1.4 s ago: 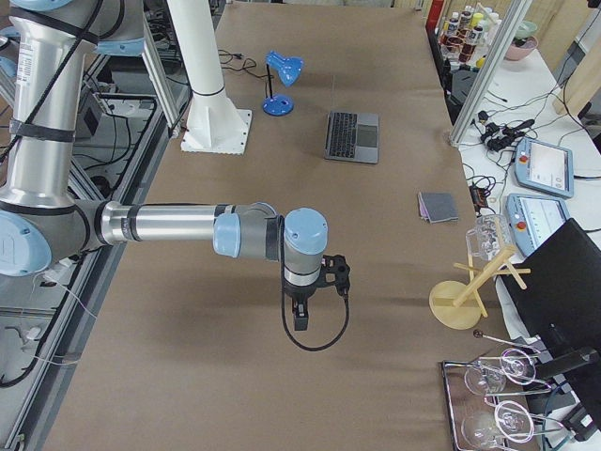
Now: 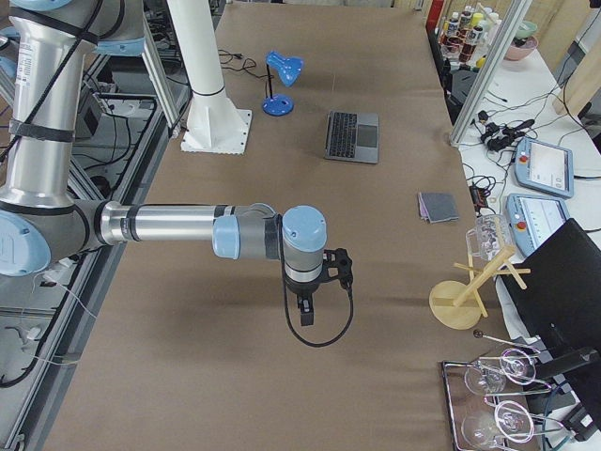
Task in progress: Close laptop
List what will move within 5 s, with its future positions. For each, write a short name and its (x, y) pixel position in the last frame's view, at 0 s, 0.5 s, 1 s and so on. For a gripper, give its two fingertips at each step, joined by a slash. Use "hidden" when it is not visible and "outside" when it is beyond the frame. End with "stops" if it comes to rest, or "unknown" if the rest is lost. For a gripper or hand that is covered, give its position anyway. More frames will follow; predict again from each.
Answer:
robot's left gripper: outside outside outside outside/(349, 5) (351, 32)/(343, 35) (333, 58)/(329, 58) (320, 71)/(320, 71) (320, 78)/(320, 78) (324, 79)/(324, 79) (327, 80)/(327, 80) (333, 80)/(333, 80)
robot's right gripper: (301, 286)/(306, 319) (309, 273)/(319, 304) (322, 257)/(331, 288) (329, 224)/(335, 253) (325, 188)/(326, 213) (309, 160)/(309, 169) (309, 143)/(309, 143) (315, 125)/(315, 125) (320, 117)/(320, 117) (324, 118)/(324, 118) (331, 121)/(331, 121)

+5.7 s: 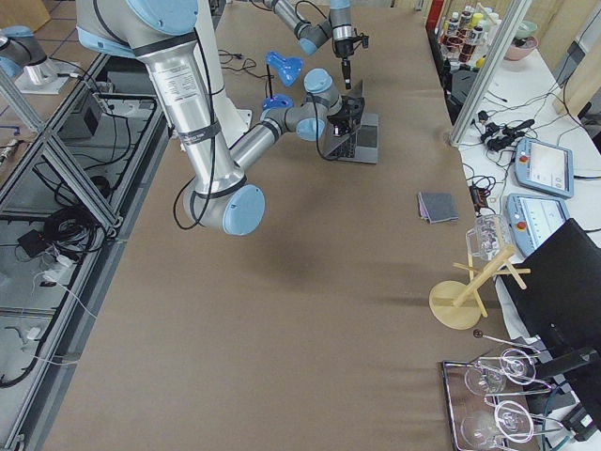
robot's left gripper: (348, 90)/(348, 90) (364, 102)/(364, 102) (367, 104)/(367, 104) (360, 81)/(360, 81) (362, 45)/(362, 45) (359, 22)/(355, 25) outside/(347, 1) outside outside stops
robot's right gripper: (348, 132)/(348, 132) (357, 145)/(357, 145) (359, 145)/(359, 145) (363, 144)/(363, 144) (365, 171)/(363, 180) (349, 206)/(347, 231) (323, 252)/(324, 281) (302, 285)/(303, 316) (283, 307)/(281, 339) (274, 304)/(270, 337) (272, 288)/(267, 320)

